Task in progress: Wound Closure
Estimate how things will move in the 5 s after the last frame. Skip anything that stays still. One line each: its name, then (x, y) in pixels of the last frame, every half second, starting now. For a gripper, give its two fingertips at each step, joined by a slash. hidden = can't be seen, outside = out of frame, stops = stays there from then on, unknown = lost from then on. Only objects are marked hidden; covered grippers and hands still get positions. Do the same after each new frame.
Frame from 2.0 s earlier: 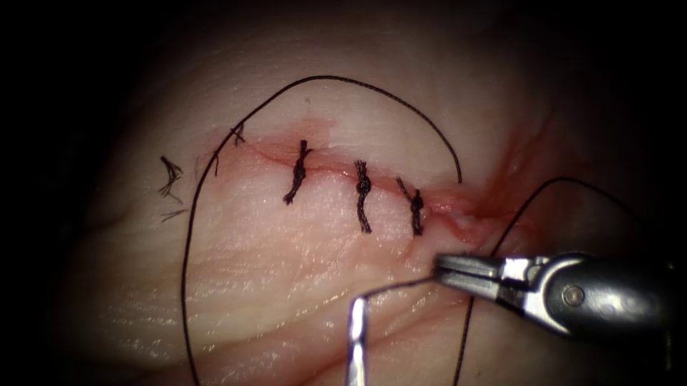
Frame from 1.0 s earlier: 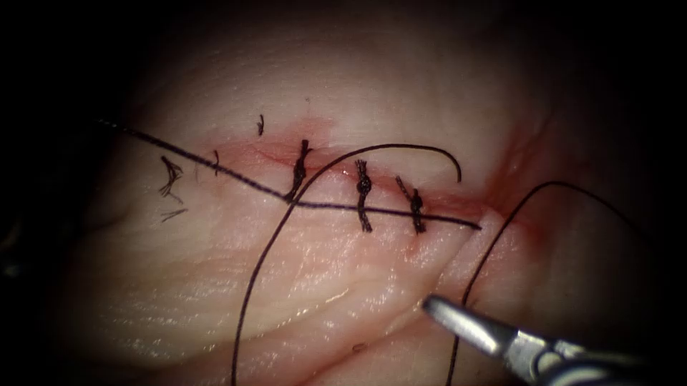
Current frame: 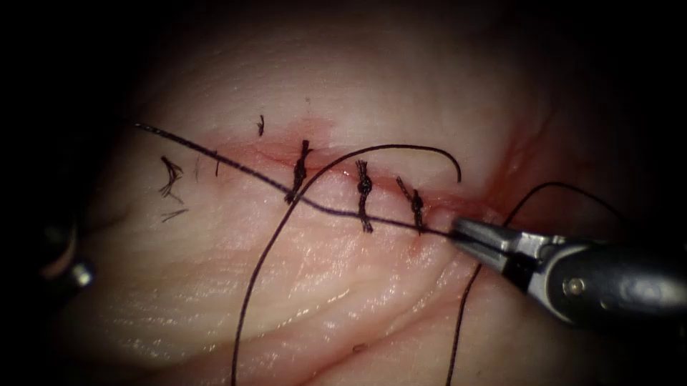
curved suture needle: (73, 208) (137, 216) (100, 190) (66, 168) (62, 165) (84, 174) hidden hidden hidden hidden hidden
black suture thread: (363, 226) (369, 268) (376, 269) (381, 266) (379, 262) (381, 274) (361, 275) (337, 272) (312, 269) (312, 272) (315, 255)
left gripper: (62, 231)/(87, 269) (174, 240)/(198, 274) (121, 201)/(144, 230) (72, 167)/(95, 192) (65, 164)/(89, 189) (92, 173)/(116, 195) (76, 168)/(100, 188) (48, 158)/(73, 178) (20, 148)/(45, 168) (22, 147)/(46, 167) (34, 150)/(58, 169)
right gripper: (454, 222)/(450, 237) outside outside (521, 255)/(479, 358) (482, 210)/(450, 296) (466, 274)/(455, 305) (489, 287)/(475, 327) (520, 281)/(496, 348) (551, 274)/(517, 369) (528, 259)/(510, 310) (510, 247)/(505, 264)

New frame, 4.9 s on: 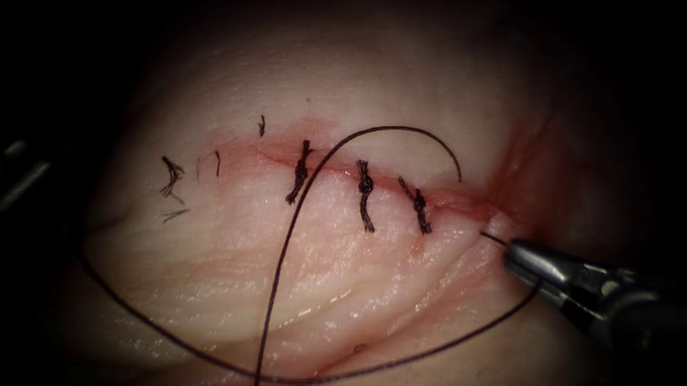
curved suture needle: hidden (55, 179) hidden hidden hidden (162, 69) (202, 102) (264, 156) (238, 187) (232, 197) (234, 202)
black suture thread: (311, 273) (330, 183) (382, 169) (457, 205) (464, 204) (428, 160) (391, 151) (358, 166) (368, 172) stops
small black thread clipping: (260, 125) (260, 125) (260, 125) (260, 125) (260, 125) (260, 125) (260, 136) (259, 153) (232, 168) (229, 184) (232, 196)
left gripper: (23, 146)/(47, 165) (82, 168)/(102, 186) outside outside outside (214, 68)/(229, 93) (253, 104)/(266, 127) (314, 162)/(324, 182) (284, 192)/(290, 211) (277, 204)/(282, 221) (278, 209)/(282, 226)
right gripper: (510, 247)/(505, 264) outside outside (528, 221)/(492, 303) (514, 179)/(483, 252) (451, 295)/(438, 329) outside outside outside outside (493, 253)/(488, 268)

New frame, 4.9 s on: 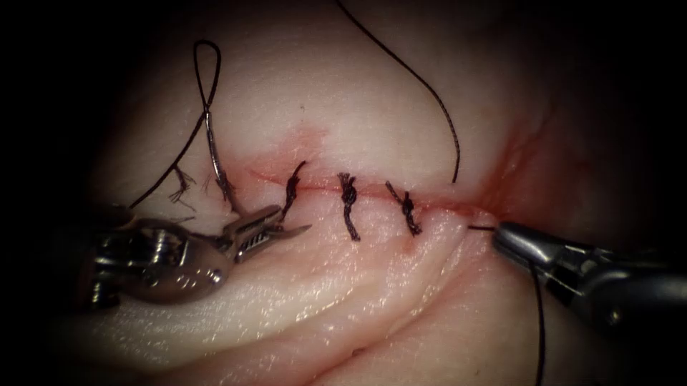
curved suture needle: (234, 202) (234, 202) (234, 203) (234, 203) (214, 200) (185, 201) (190, 210) (192, 212) (194, 214) (202, 224) (201, 231)
black suture thread: (364, 172) (375, 178) (369, 189) (364, 208) (384, 215) (382, 216) (381, 219) (381, 220) (381, 219) (379, 213) (376, 210)
left gripper: (278, 209)/(282, 226) (278, 209)/(282, 226) (279, 209)/(283, 226) (279, 210)/(284, 227) (260, 207)/(264, 226) (231, 209)/(236, 230) (235, 218)/(239, 239) (237, 218)/(241, 240) (240, 220)/(243, 243) (240, 226)/(240, 249) (239, 224)/(238, 257)
right gripper: (498, 229)/(494, 243) (472, 348)/(467, 365) outside outside outside outside (599, 139)/(581, 177) (529, 102)/(502, 146) (465, 131)/(461, 142) (473, 102)/(470, 113) (479, 81)/(474, 99)

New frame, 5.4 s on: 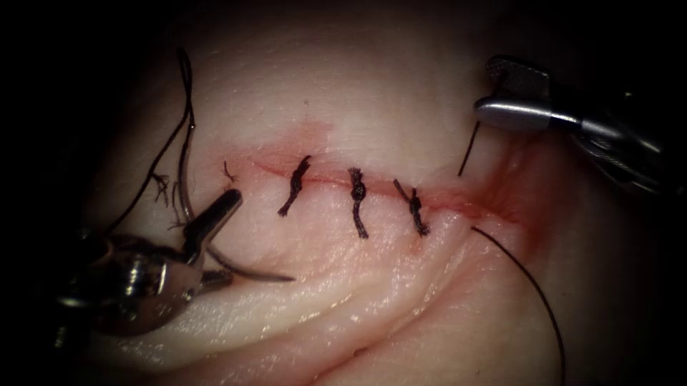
black suture thread: (375, 211) (370, 212) (370, 212) (367, 214) (363, 217) (360, 219) (358, 220) (355, 221) (354, 222) (354, 220) (353, 216)
left gripper: (236, 194)/(231, 278) (221, 190)/(242, 337) (471, 212)/(465, 315) outside outside outside outside outside (545, 308)/(542, 320) (542, 263)/(508, 355) (530, 274)/(496, 369)
right gripper: (491, 64)/(477, 107) (557, 70)/(534, 128) (633, 68)/(609, 114) (628, 78)/(602, 126) (623, 88)/(595, 138) (617, 99)/(588, 150) (578, 140)/(555, 206) (538, 181)/(522, 262) (493, 241)/(488, 282) (491, 225)/(491, 240) (478, 173)/(478, 186)

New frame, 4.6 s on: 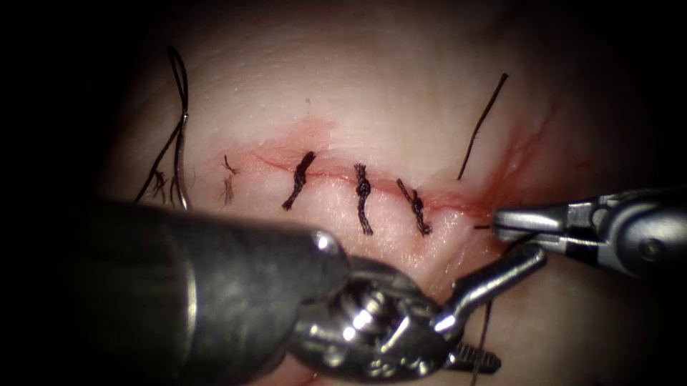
black suture thread: (354, 220) (353, 216) (349, 213) (350, 211) (352, 209) (360, 209) (368, 210) (370, 210) (368, 207) (363, 205) (357, 205)
left gripper: (541, 252)/(499, 363) (527, 280)/(495, 371) (498, 291)/(473, 377) (460, 283)/(445, 344) (421, 272)/(416, 301) (425, 273)/(423, 291) (452, 275)/(451, 294) (452, 225)/(450, 312) (466, 208)/(458, 333) (500, 236)/(484, 347) (488, 296)/(485, 313)
right gripper: (494, 217)/(494, 232) (474, 162)/(474, 175) (448, 150)/(448, 163) (456, 141)/(455, 179) (474, 133)/(470, 201) (495, 125)/(483, 215) (476, 124)/(460, 219) (450, 131)/(442, 179) (437, 128)/(435, 145) (424, 117)/(422, 132) (436, 115)/(432, 146)

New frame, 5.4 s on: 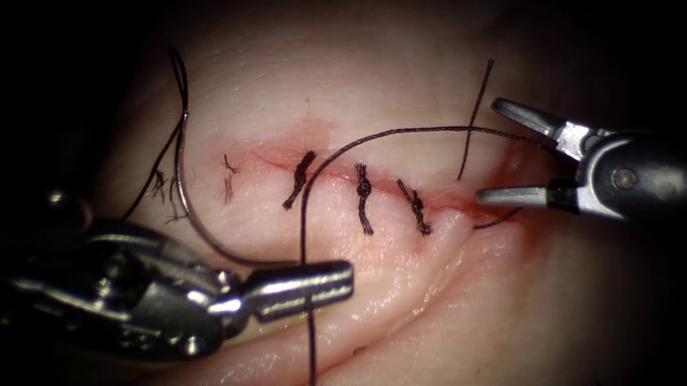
black suture thread: (333, 204) (333, 216) (335, 204) (352, 196) (362, 197) (370, 201) (353, 208) (341, 206) (344, 198) (342, 202) (348, 211)
left gripper: (351, 269)/(352, 287) (351, 344)/(350, 361) (348, 270)/(348, 288) (392, 222)/(390, 237) (449, 251)/(446, 266) (507, 297)/(504, 313) (495, 202)/(492, 223) (476, 92)/(474, 114) (468, 53)/(467, 71) (452, 74)/(452, 89) (440, 150)/(438, 165)
right gripper: (495, 104)/(477, 196) (567, 117)/(567, 132) (460, 148)/(461, 161) (437, 144)/(438, 160) (439, 108)/(430, 149) (443, 65)/(421, 138) (426, 108)/(411, 186) (409, 154)/(407, 233) (405, 166)/(417, 252) (412, 173)/(430, 263) (454, 110)/(470, 199)

